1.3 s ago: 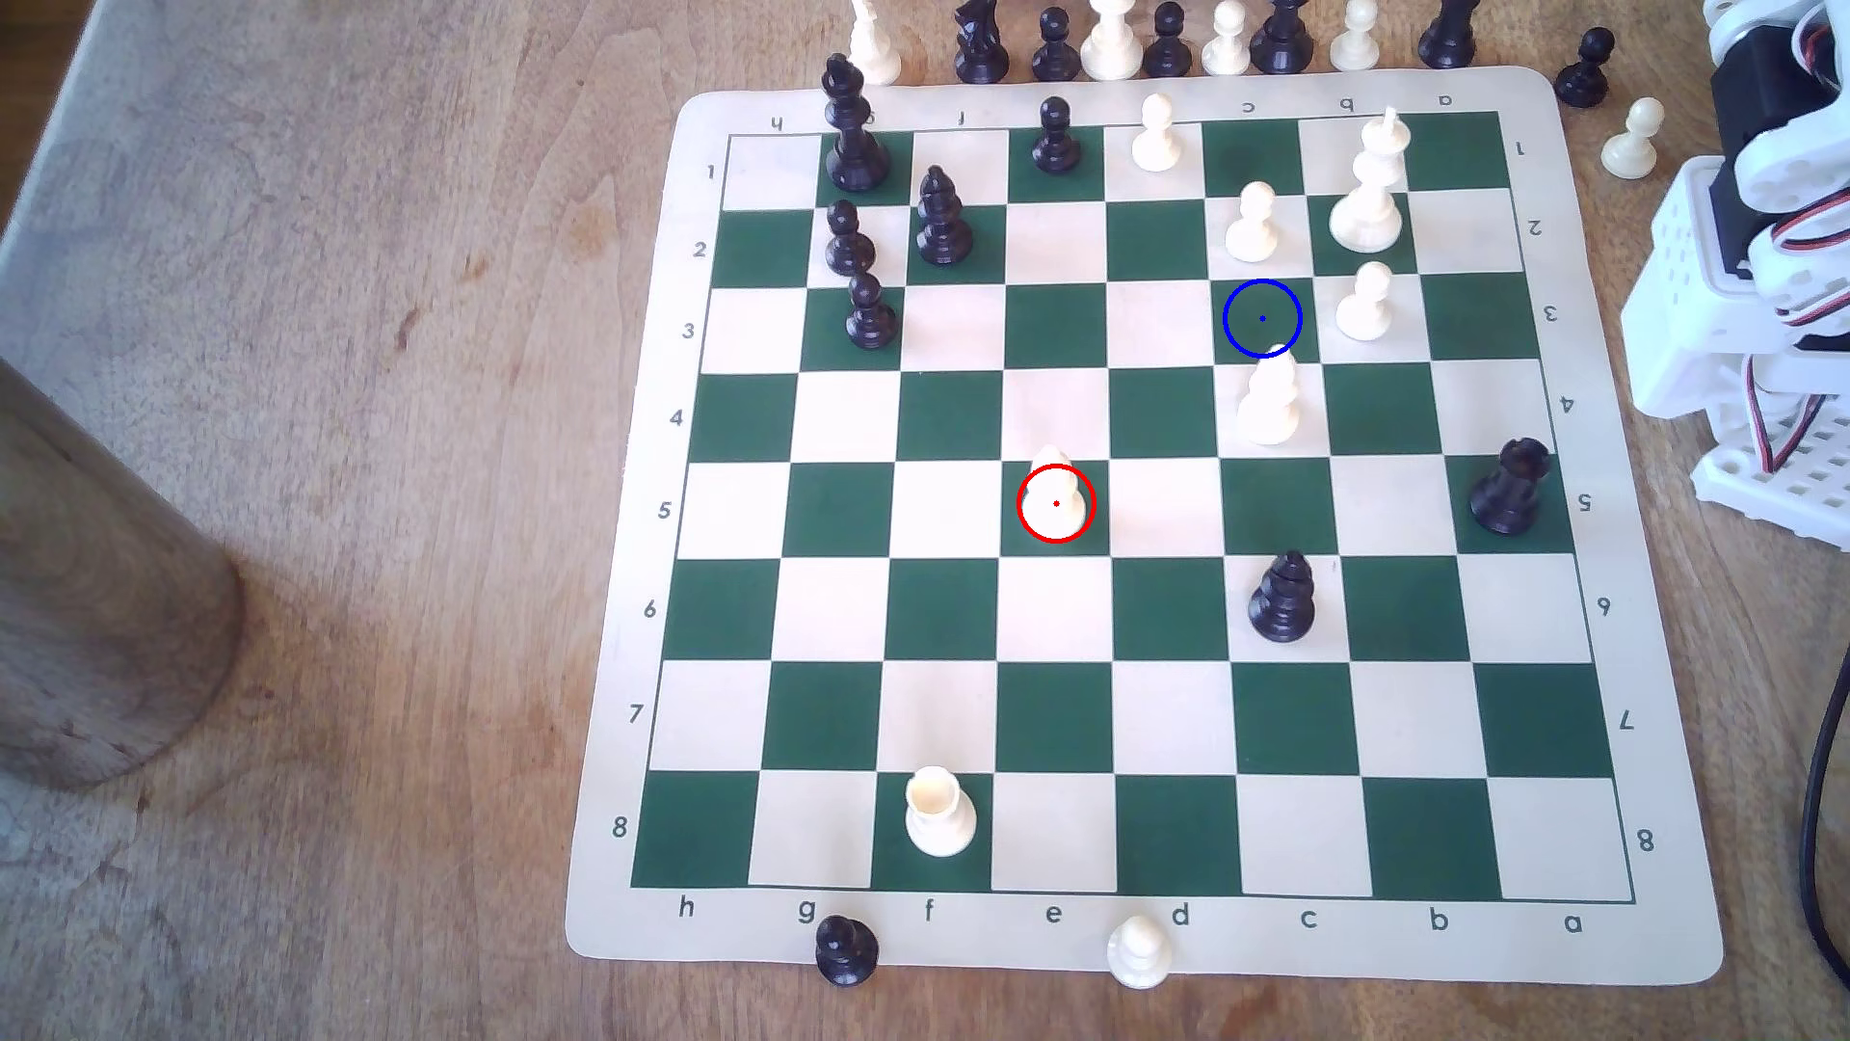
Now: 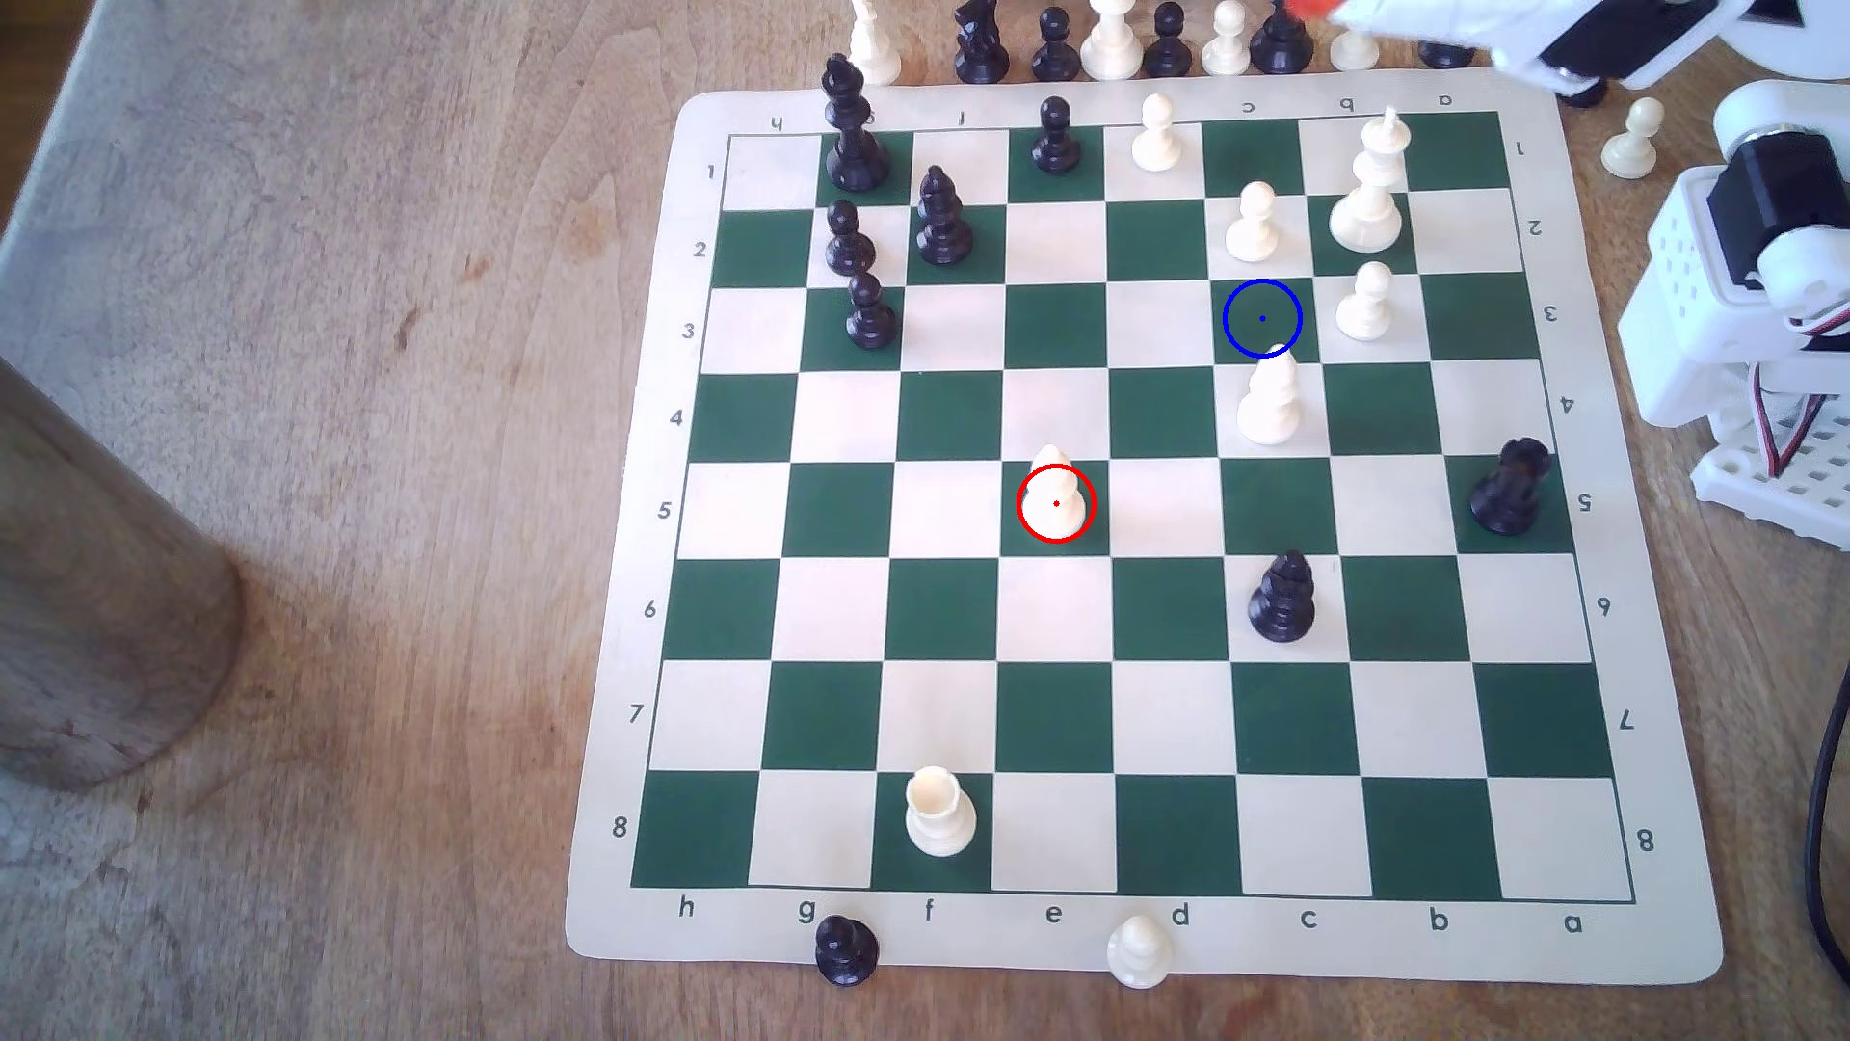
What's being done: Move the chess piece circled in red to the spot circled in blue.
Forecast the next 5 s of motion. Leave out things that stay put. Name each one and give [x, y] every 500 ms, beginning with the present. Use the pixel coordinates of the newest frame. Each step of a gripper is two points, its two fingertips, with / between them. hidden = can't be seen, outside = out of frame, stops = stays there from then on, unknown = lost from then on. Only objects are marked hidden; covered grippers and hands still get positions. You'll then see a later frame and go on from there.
white chess bishop: [1052, 494] [1052, 494] [1052, 494] [1052, 494] [1052, 494] [1052, 494] [1052, 494] [1042, 462] [1083, 323] [1208, 211] [1269, 262]
gripper: outside [1125, 191]/[1115, 140] [1047, 332]/[1056, 284] [1050, 432]/[1060, 386] [1041, 471]/[1055, 412] [1033, 512]/[1043, 468] [1028, 520]/[1035, 483] [1005, 510]/[1009, 492] [1079, 326]/[1084, 308] [1215, 198]/[1222, 182] [1236, 262]/[1244, 247]

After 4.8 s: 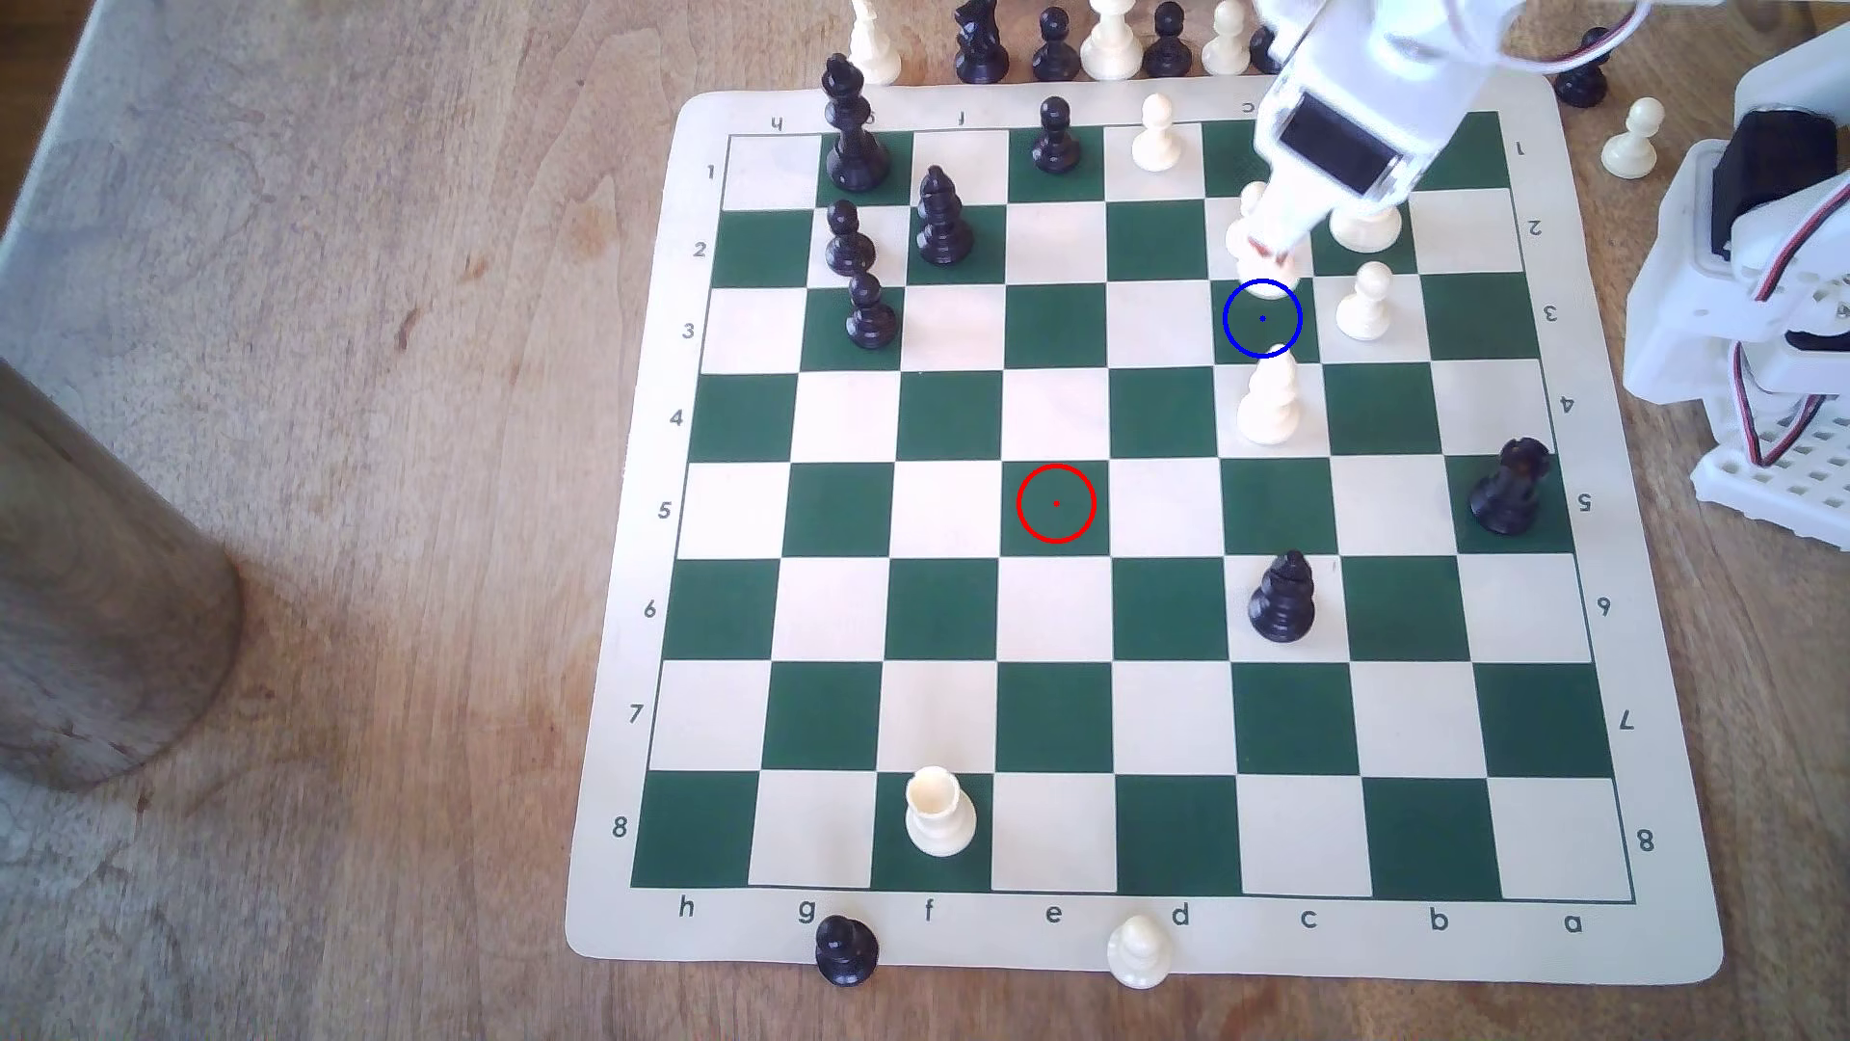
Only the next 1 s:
white chess bishop: [1269, 246] [1269, 286] [1258, 291]
gripper: [1247, 246]/[1254, 231] [1238, 284]/[1246, 269] [1226, 291]/[1233, 277]

